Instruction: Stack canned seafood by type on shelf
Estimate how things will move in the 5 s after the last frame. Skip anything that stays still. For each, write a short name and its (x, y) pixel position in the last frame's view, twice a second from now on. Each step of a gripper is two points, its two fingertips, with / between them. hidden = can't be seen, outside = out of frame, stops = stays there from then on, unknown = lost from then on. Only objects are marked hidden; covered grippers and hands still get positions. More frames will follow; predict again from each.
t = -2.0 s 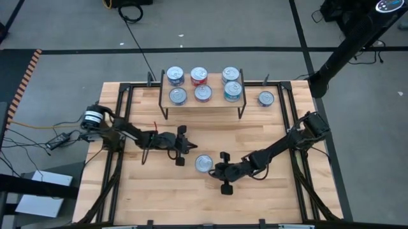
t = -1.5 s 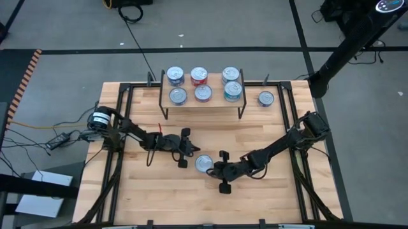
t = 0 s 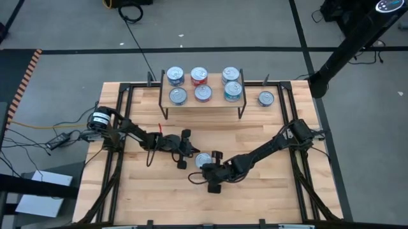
red-labeled seafood can: (203, 161) (203, 159) (202, 157) (202, 154) (202, 153) (204, 152) hidden hidden hidden hidden hidden
robot's left gripper: (200, 151)/(200, 151) (200, 151)/(200, 151) (199, 151)/(199, 151) (198, 153)/(198, 153) (198, 152)/(198, 152) (196, 145)/(196, 145) (193, 144)/(193, 144) stops
robot's right gripper: (206, 173)/(206, 172) (204, 169)/(204, 168) (202, 163)/(202, 163) (200, 157)/(200, 157) (199, 155)/(199, 155) (196, 152)/(196, 152) (201, 155)/(201, 147) (205, 152)/(202, 139) (207, 152)/(205, 141) (209, 150)/(208, 140) (212, 147)/(212, 140)

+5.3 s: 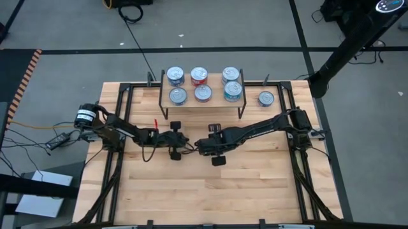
red-labeled seafood can: hidden hidden (206, 126) (207, 97) (205, 93) (203, 90) stops
robot's right gripper: (212, 148)/(211, 142) (209, 154)/(208, 148) (206, 132)/(206, 128) (206, 102)/(206, 97) (201, 90)/(201, 85) (201, 89)/(201, 83) (199, 92)/(199, 84) (200, 95)/(200, 85) (199, 98)/(201, 88) (201, 98)/(204, 87) (201, 96)/(205, 86)

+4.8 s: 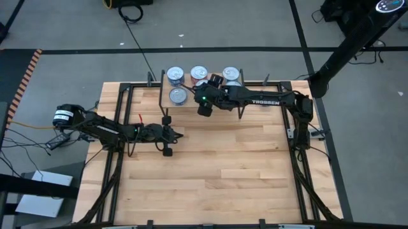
blue-labeled seafood can: (266, 99) hidden (266, 99) (266, 99) (266, 99) (266, 99) (266, 99) hidden (267, 106) (269, 114) (272, 123)
robot's right gripper: (202, 97)/(205, 86) (203, 97)/(207, 87) (233, 91)/(234, 90) (261, 96)/(261, 96) (268, 99)/(268, 99) (272, 101)/(272, 101) (267, 99)/(267, 99) (267, 103)/(267, 103) (266, 110)/(266, 110) (270, 120)/(270, 120) (271, 122)/(271, 122)

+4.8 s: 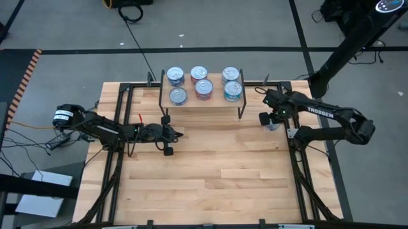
blue-labeled seafood can: (272, 123) (272, 123) (267, 130) hidden hidden (240, 153) (240, 154) (238, 153) (227, 151) (215, 149) (210, 148)
robot's right gripper: (273, 123)/(273, 123) (269, 117)/(269, 117) (266, 125)/(266, 125) (256, 139)/(256, 139) (238, 153)/(238, 153) (238, 156)/(238, 156) (252, 154)/(252, 154) (248, 155)/(248, 155) (231, 154)/(231, 154) (219, 152)/(219, 152) (212, 155)/(212, 155)

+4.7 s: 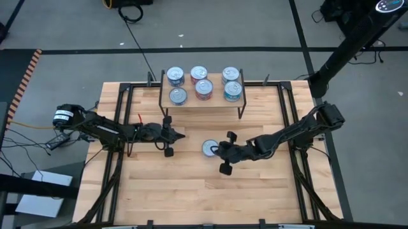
blue-labeled seafood can: (210, 148) (210, 148) (210, 148) (210, 148) (210, 148) (208, 150) (205, 154) (204, 155) (204, 155) (200, 154) (198, 155)
robot's left gripper: (185, 137)/(185, 137) (186, 137)/(186, 137) (189, 140)/(189, 140) (192, 141)/(192, 141) (194, 140)/(194, 141) (196, 138)/(196, 138) (198, 138)/(198, 139) (203, 142)/(203, 142) (205, 143)/(205, 143) stops
robot's right gripper: (215, 153)/(215, 152) (210, 155)/(210, 155) (211, 158)/(211, 157) (212, 158)/(212, 158) (211, 157)/(211, 157) (214, 148)/(214, 147) (208, 155)/(208, 155) (209, 164)/(209, 164) (211, 163)/(211, 163) (207, 160)/(207, 160) (203, 160)/(203, 159)

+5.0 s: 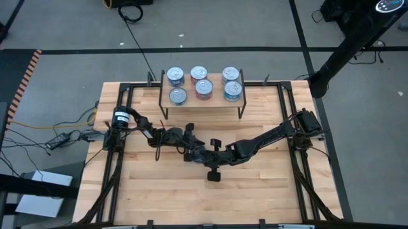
blue-labeled seafood can: (198, 155) (196, 155) (194, 156) (195, 156) (195, 156) (194, 157) (191, 162) (187, 166) stops
robot's left gripper: (205, 145)/(205, 145) (204, 147)/(204, 147) (203, 150)/(203, 150) (203, 149)/(203, 149) (202, 144)/(202, 144) (196, 136)/(196, 136) (195, 135)/(195, 135) (195, 137)/(195, 137) (195, 138)/(195, 138) (188, 141)/(188, 141) (181, 146)/(181, 146)
robot's right gripper: (203, 160)/(203, 159) (198, 159)/(198, 158) (196, 152)/(197, 152) (197, 152)/(197, 152) (197, 152)/(197, 152) (197, 153)/(197, 152) (197, 153)/(197, 153) (197, 153)/(197, 152) (197, 153)/(197, 152) (196, 150)/(197, 149) (194, 146)/(195, 146)

